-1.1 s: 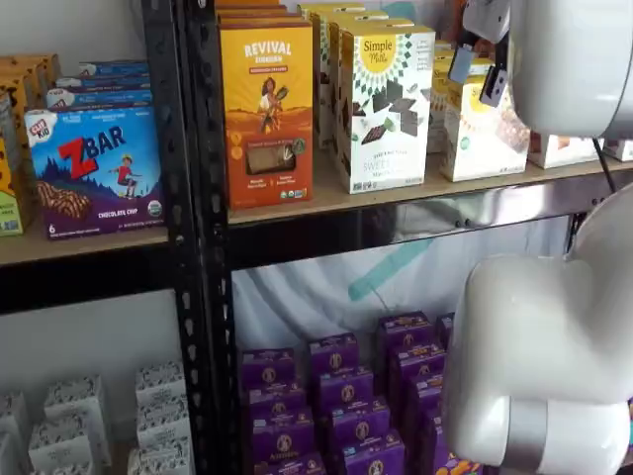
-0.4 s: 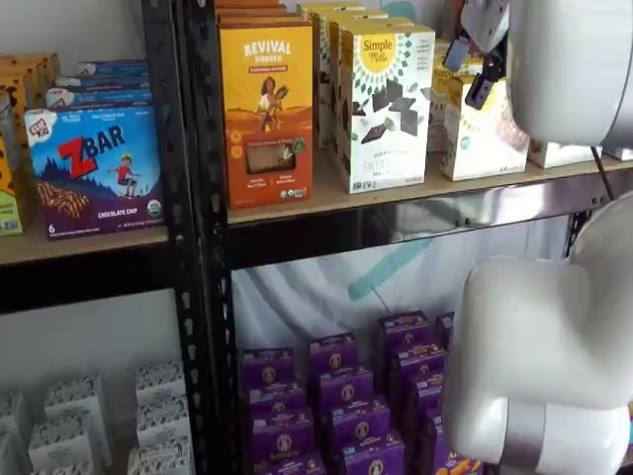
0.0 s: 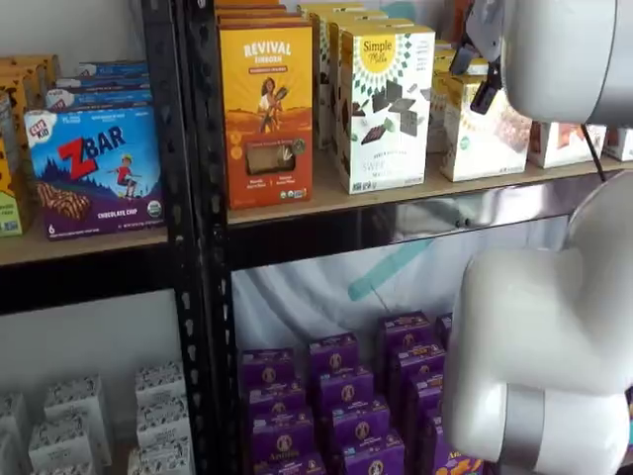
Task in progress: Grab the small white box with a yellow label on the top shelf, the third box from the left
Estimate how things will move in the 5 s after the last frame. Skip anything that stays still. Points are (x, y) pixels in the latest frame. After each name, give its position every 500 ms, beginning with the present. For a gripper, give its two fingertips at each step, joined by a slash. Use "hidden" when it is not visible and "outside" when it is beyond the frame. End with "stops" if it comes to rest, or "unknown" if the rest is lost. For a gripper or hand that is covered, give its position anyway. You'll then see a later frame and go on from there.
small white box with yellow label: (486, 128) (486, 128) (486, 128) (486, 128) (487, 128) (489, 129) (490, 129) (493, 131) (499, 141) (506, 151) (512, 161)
white gripper with black fingers: (456, 72)/(479, 111) (462, 81)/(487, 119) (464, 84)/(490, 122) (464, 86)/(485, 121) (465, 89)/(483, 120) (466, 91)/(481, 118) (468, 93)/(480, 117) (469, 95)/(480, 117) (477, 103)/(488, 125) (485, 110)/(497, 133) (493, 118)/(505, 141)

